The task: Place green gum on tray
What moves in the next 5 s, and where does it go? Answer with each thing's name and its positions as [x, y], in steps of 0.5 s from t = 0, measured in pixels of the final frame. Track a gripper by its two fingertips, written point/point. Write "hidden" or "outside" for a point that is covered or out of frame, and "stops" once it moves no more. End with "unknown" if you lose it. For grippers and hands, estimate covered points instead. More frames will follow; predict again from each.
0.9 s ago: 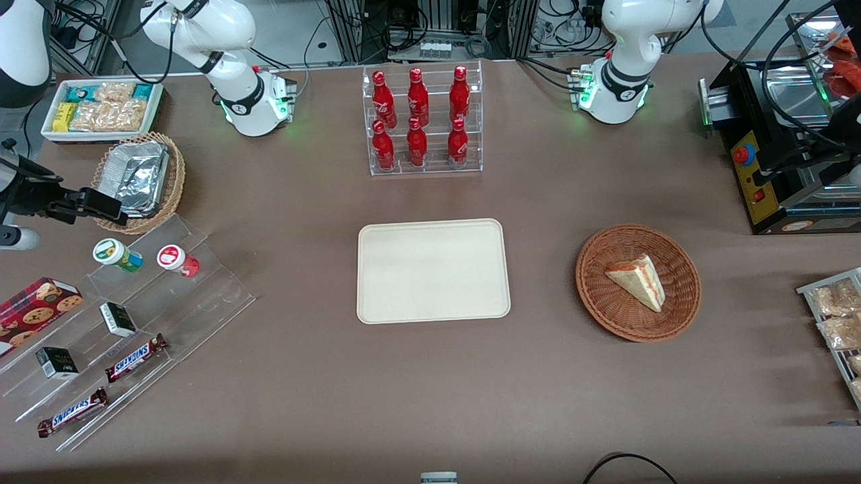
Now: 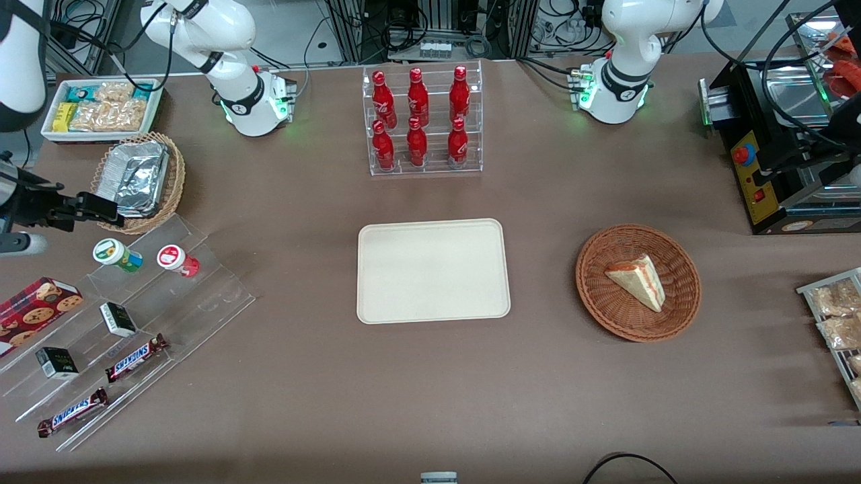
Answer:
green gum canister with white lid: [117, 254] [117, 254] [117, 254] [117, 254] [117, 254] [117, 254] [101, 255] [179, 253] [276, 249] hidden hidden
black robot gripper: [124, 221]/[117, 207] [118, 230]/[110, 214] [129, 225]/[122, 206] [130, 232]/[122, 212] [133, 240]/[126, 219] [129, 247]/[123, 232] [113, 247]/[107, 231] [189, 243]/[181, 229] [302, 245]/[296, 231] [386, 250]/[380, 239] [433, 253]/[424, 244]

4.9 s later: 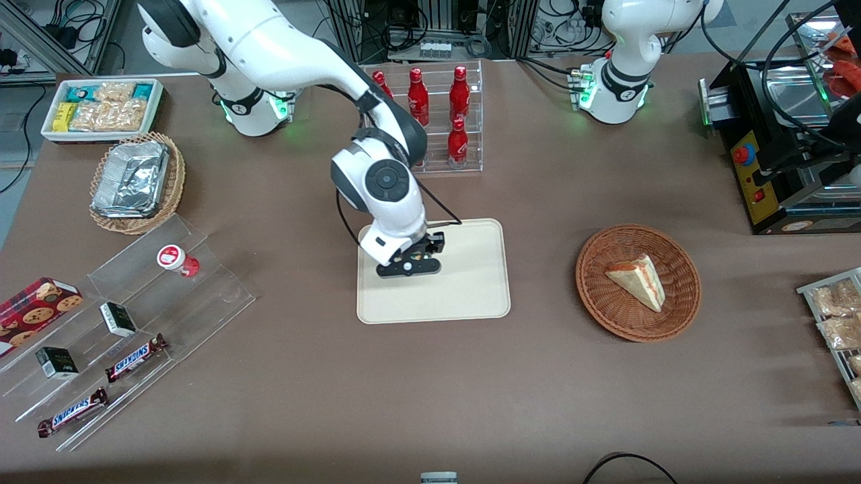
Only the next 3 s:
black robot gripper: [432, 253]/[424, 243] [437, 257]/[428, 249] [436, 258]/[424, 251] [436, 261]/[428, 249] [402, 255]/[397, 237] [300, 236]/[295, 216] [177, 222]/[171, 207]

